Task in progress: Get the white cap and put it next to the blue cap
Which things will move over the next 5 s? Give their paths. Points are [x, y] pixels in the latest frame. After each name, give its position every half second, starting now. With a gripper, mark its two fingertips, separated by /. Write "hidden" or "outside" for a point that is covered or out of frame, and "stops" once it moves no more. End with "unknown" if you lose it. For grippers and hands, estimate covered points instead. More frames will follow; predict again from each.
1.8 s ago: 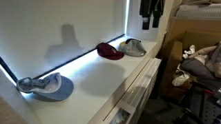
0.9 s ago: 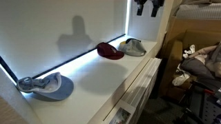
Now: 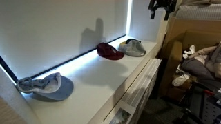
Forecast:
gripper: [165, 20]/[153, 19] [156, 41]/[145, 46] [162, 24]/[149, 26] [164, 21]/[150, 22] [170, 23]/[155, 21] [179, 21]/[164, 19] [177, 31]/[166, 26] [174, 30]/[164, 25] [166, 28]/[156, 27] [159, 32]/[152, 32] [155, 39]/[151, 37]

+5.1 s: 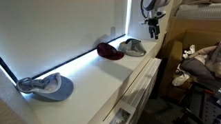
white baseball cap: [133, 49] [133, 49] [133, 49] [133, 49] [133, 49] [133, 49] [133, 50] [130, 46] [120, 35] [103, 27] [83, 19]
gripper: [157, 39]/[152, 38] [149, 40]/[146, 39] [138, 45]/[138, 42] [138, 45]/[139, 42] [137, 47]/[139, 44] [137, 49]/[138, 47] [138, 50]/[138, 49] [133, 41]/[134, 41] [124, 27]/[124, 27] [110, 16]/[110, 16] [88, 1]/[88, 1]

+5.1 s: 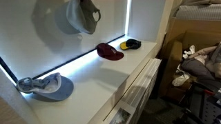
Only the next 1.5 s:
white baseball cap: [78, 17] [53, 21] [57, 37] [72, 66]
gripper: outside outside [64, 13]/[64, 13] [65, 17]/[62, 12]

